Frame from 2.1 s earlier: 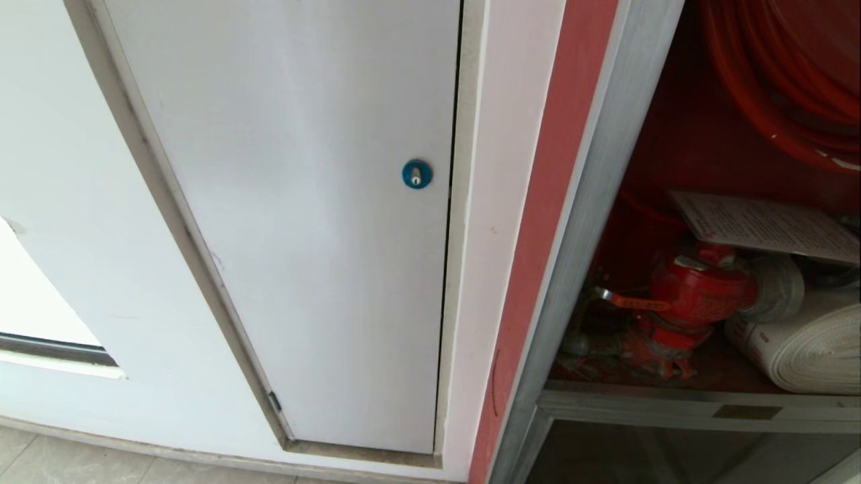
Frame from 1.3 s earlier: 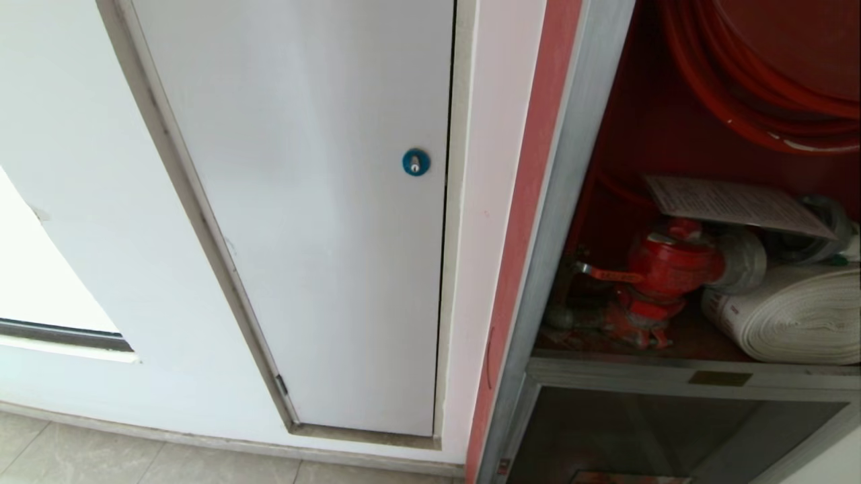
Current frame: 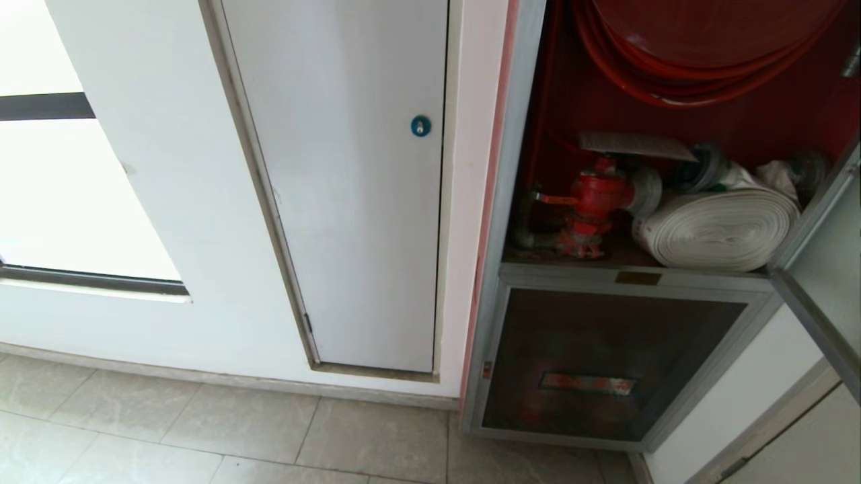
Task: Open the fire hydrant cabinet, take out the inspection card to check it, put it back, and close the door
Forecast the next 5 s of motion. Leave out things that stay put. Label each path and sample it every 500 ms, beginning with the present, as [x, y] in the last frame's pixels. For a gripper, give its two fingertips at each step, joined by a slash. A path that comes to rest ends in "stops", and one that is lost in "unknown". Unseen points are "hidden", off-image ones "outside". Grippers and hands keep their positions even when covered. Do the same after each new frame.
metal-framed glass cabinet door: [834, 269] [825, 244] [819, 229] stops

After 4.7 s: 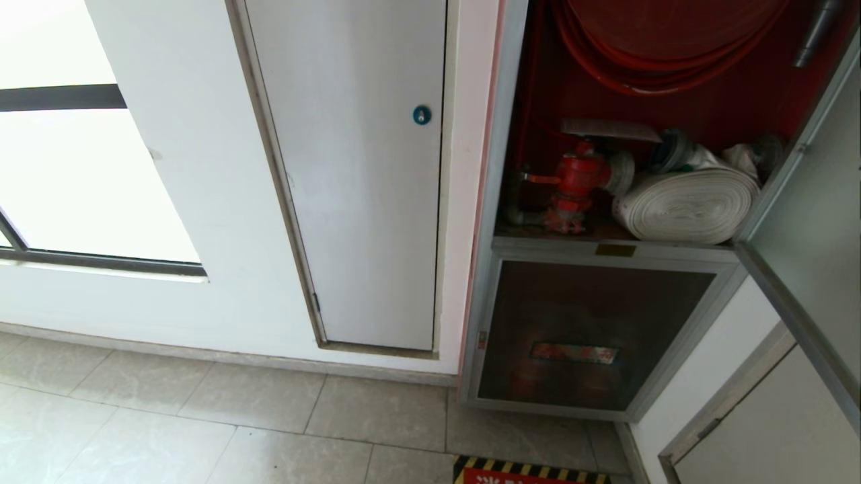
metal-framed glass cabinet door: [819, 229] [819, 229] [819, 229] [819, 230] [819, 244] [818, 259] [815, 267] [807, 261] [795, 244] [764, 203] [729, 157]

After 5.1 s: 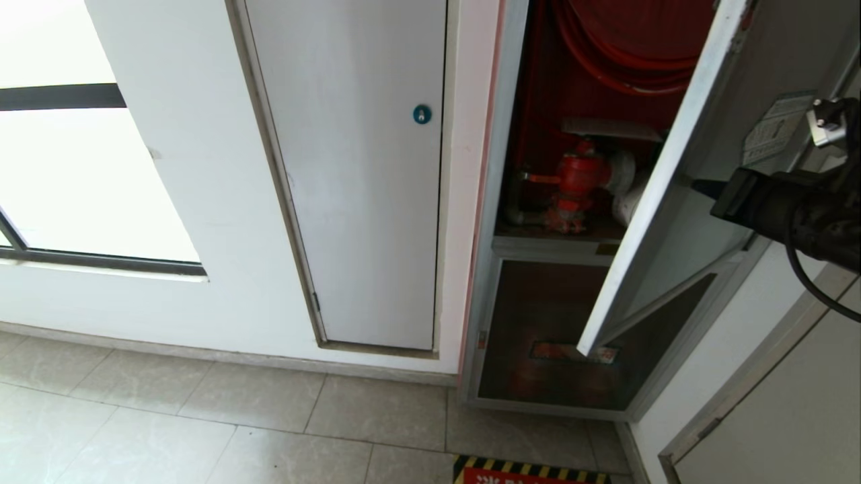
metal-framed glass cabinet door: [720, 145] [679, 130] [671, 126] stops
black robot gripper: [691, 186]/[694, 182] [625, 161]/[629, 158] [596, 159]/[600, 156] [586, 169]/[590, 165] [611, 164]/[615, 161] [705, 182]/[709, 177] [835, 199]/[839, 194] outside outside outside outside

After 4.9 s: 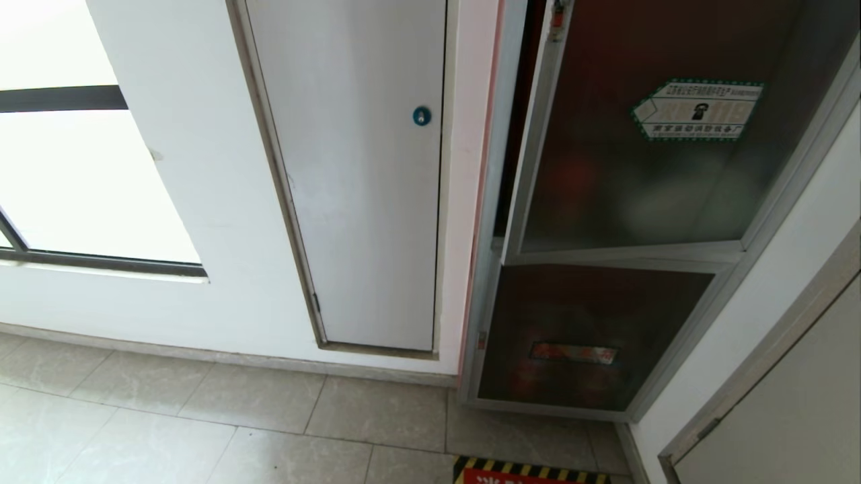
metal-framed glass cabinet door: [670, 125] [669, 126] [676, 130] [702, 147] [723, 173] [739, 206] [749, 229] stops

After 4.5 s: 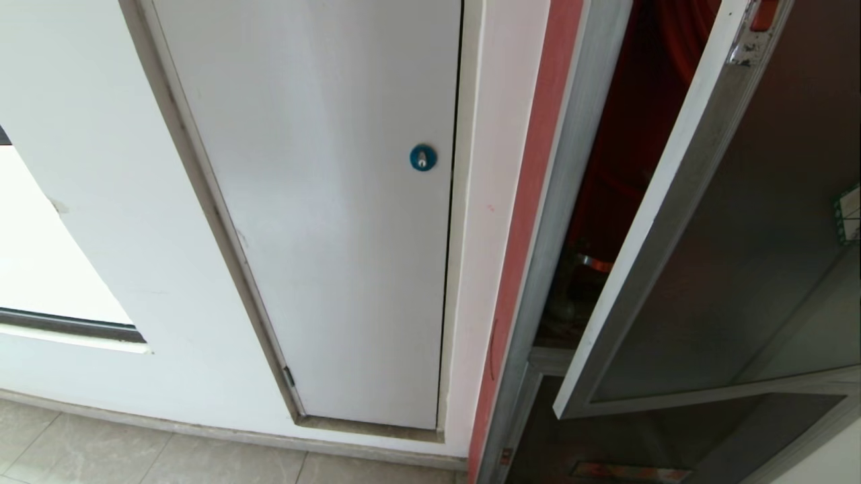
metal-framed glass cabinet door: [749, 229] [749, 229] [749, 229] [748, 227] [741, 219] [733, 210] [721, 196] [719, 191] [718, 186] stops
black robot gripper: outside outside outside [744, 275]/[748, 270] [695, 219]/[699, 213] [651, 170]/[655, 164] [623, 152]/[626, 147] [617, 148]/[621, 143] [612, 144]/[615, 140] [624, 139]/[628, 135] [649, 134]/[653, 130]

